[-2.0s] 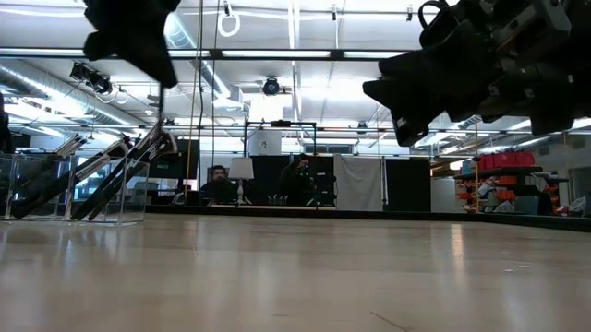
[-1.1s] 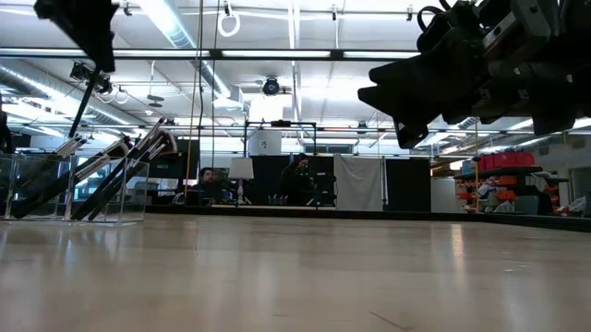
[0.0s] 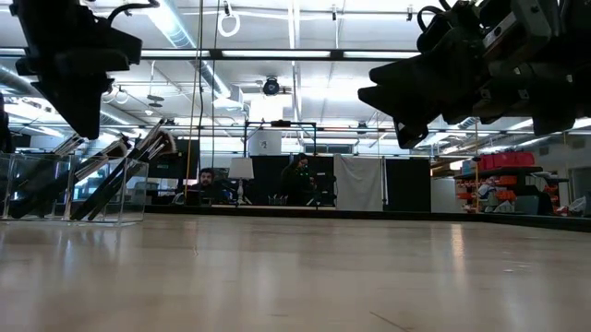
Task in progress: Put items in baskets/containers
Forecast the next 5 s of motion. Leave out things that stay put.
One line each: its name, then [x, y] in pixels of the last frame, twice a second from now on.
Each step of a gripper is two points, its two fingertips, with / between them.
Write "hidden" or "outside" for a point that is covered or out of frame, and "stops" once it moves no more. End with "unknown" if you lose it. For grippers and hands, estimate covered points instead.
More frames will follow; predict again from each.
robot's left gripper: [87, 135]/[93, 137] [121, 103]/[130, 103] [189, 58]/[189, 58] [197, 50]/[198, 50] [207, 66]/[208, 66] [213, 63]/[213, 63] [218, 74]/[218, 74] [236, 76]/[236, 76] [169, 40]/[169, 40] [155, 61]/[155, 61] [155, 84]/[154, 84]
robot's right gripper: [369, 80]/[359, 96] [380, 104]/[371, 116] [456, 70]/[454, 71] [501, 87]/[501, 88] [510, 64]/[509, 64] [495, 71]/[495, 71] [475, 82]/[475, 82] stops

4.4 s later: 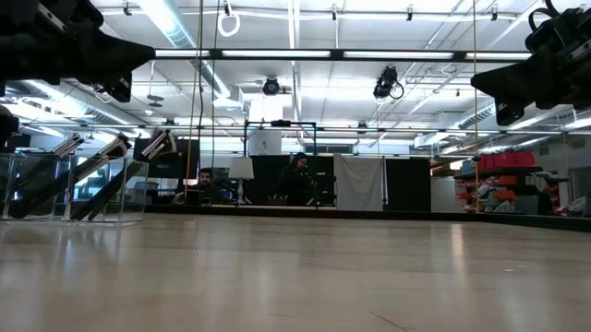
robot's left gripper: [153, 52]/[153, 52] [156, 81]/[156, 81] [156, 88]/[155, 87] [156, 87]/[155, 85] [156, 87]/[155, 85] [157, 87]/[155, 85] [156, 87]/[155, 85] [156, 91]/[154, 90] [149, 78]/[147, 77] [149, 69]/[147, 67] [149, 69]/[147, 67]

